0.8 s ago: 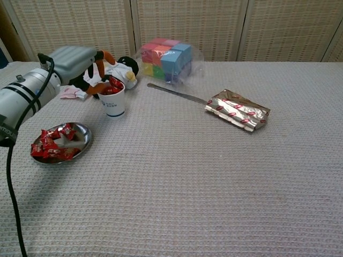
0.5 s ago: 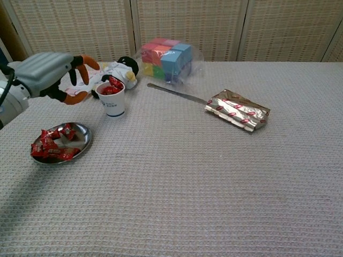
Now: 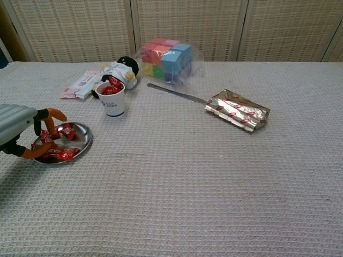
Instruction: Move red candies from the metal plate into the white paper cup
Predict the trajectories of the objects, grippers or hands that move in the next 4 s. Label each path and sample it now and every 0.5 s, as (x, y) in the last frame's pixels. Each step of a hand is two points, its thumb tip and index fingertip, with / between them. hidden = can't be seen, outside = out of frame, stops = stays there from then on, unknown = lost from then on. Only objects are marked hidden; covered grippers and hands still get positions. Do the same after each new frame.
red wrapped candy: (38, 150) (39, 149) (36, 148) (41, 137) (58, 108) (90, 86) (108, 87) (104, 91) (103, 91)
robot hand with orange fingertips: (51, 144)/(66, 120) (43, 153)/(54, 144) (47, 149)/(49, 146) (52, 137)/(53, 133) (71, 106)/(71, 103) (100, 85)/(99, 82) (118, 81)/(120, 76) (100, 88)/(111, 67) (31, 121)/(48, 76)

